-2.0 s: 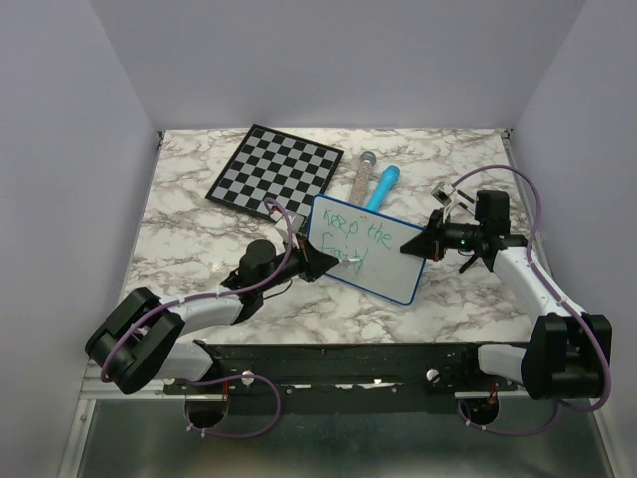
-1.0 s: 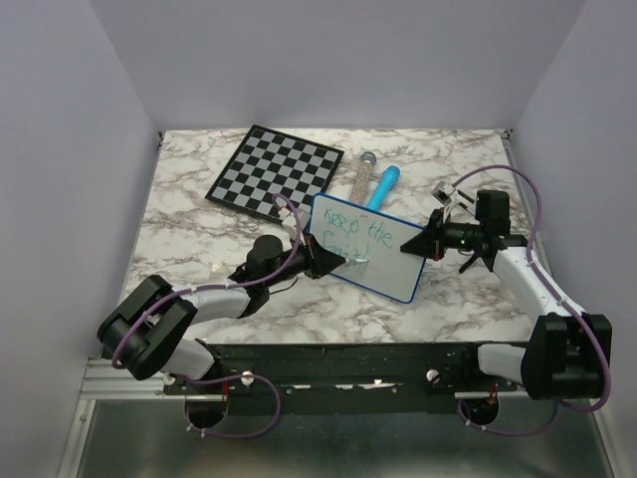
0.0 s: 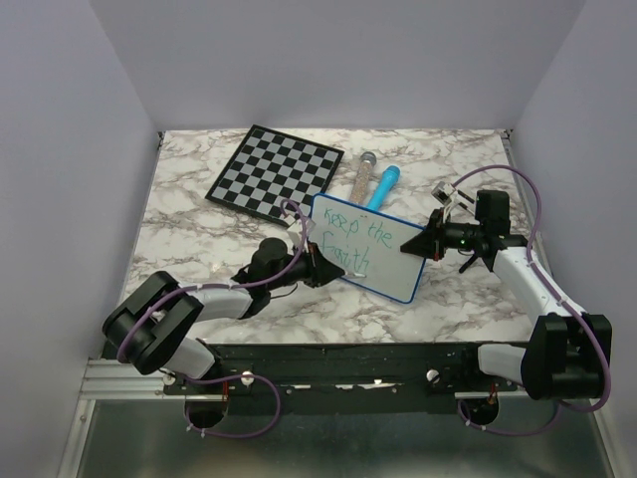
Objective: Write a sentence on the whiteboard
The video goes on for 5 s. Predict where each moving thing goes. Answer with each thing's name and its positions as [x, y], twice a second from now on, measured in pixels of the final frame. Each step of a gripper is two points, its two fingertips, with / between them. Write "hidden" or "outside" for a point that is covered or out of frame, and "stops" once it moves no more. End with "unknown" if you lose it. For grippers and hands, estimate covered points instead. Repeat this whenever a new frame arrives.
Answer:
robot's left gripper: [343, 270]/[344, 270] [343, 255]/[344, 255] [332, 255]/[333, 256] [333, 271]/[334, 271] [339, 277]/[339, 278] [346, 284]/[347, 284] [347, 277]/[347, 278] [344, 270]/[345, 271] [341, 267]/[342, 268] stops

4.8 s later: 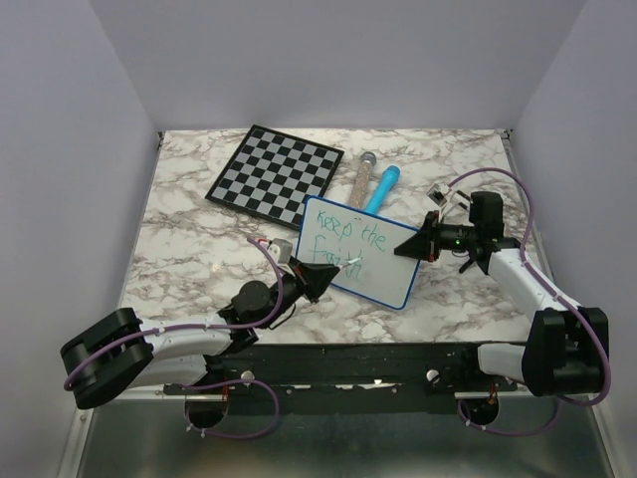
white marker pen: [345, 265] [341, 266] [339, 266] [334, 261] [327, 257] [323, 256] [320, 256] [320, 257] [323, 260] [334, 268] [344, 274]
robot's left gripper: [338, 266]/[338, 266] [335, 267]/[335, 267] [333, 266]/[333, 267] [328, 263]/[329, 263] [319, 259]/[320, 259] [315, 259]/[316, 259] [311, 258]/[312, 259] [311, 259]/[312, 259] [314, 262]/[315, 262] [324, 268]/[325, 268] [339, 271]/[340, 272]

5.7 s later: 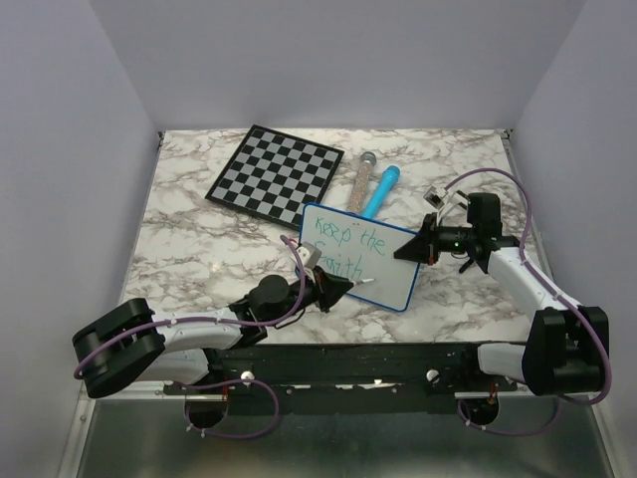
white marker pen: [359, 283] [359, 281] [358, 280] [357, 279] [357, 278] [355, 277] [353, 275] [351, 273] [353, 277] stops

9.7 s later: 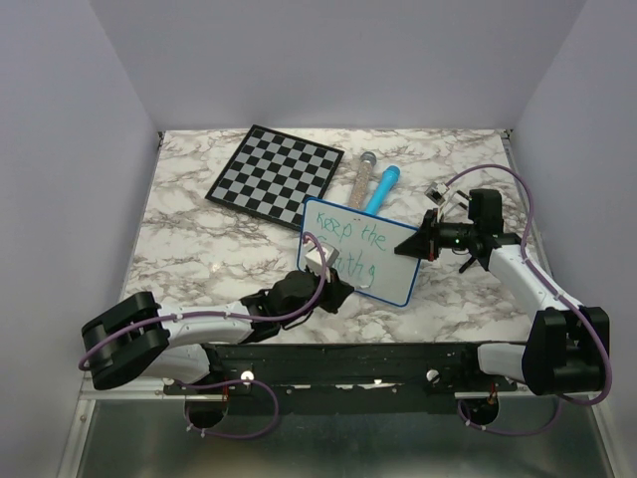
white marker pen: [356, 288] [355, 281] [362, 279] [367, 276] [370, 274] [370, 276] [366, 276] [371, 279] [374, 277] [378, 273] [383, 278]
robot's left gripper: [352, 286]/[353, 286] [350, 280]/[351, 281] [364, 278]/[365, 279] [362, 275]/[363, 276] [364, 269]/[365, 270] [366, 274]/[367, 275] [360, 272]/[361, 272] [367, 276]/[368, 276] [370, 276]/[371, 277] [373, 270]/[374, 271] [378, 274]/[378, 275]

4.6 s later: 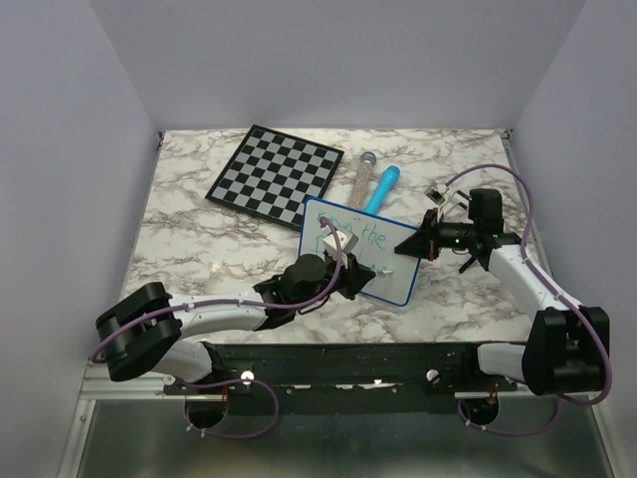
white marker pen: [378, 273] [382, 278] [378, 277] [381, 273] [388, 271] [394, 270] [392, 274] [390, 278] stops
robot's left gripper: [373, 270]/[374, 271] [377, 275]/[378, 276] [371, 274]/[372, 275] [375, 270]/[376, 271] [388, 263]/[389, 263] [388, 267]/[389, 268] [385, 274]/[386, 275] [383, 279]/[384, 280] [384, 275]/[385, 276] [384, 271]/[385, 271] [380, 271]/[381, 272]

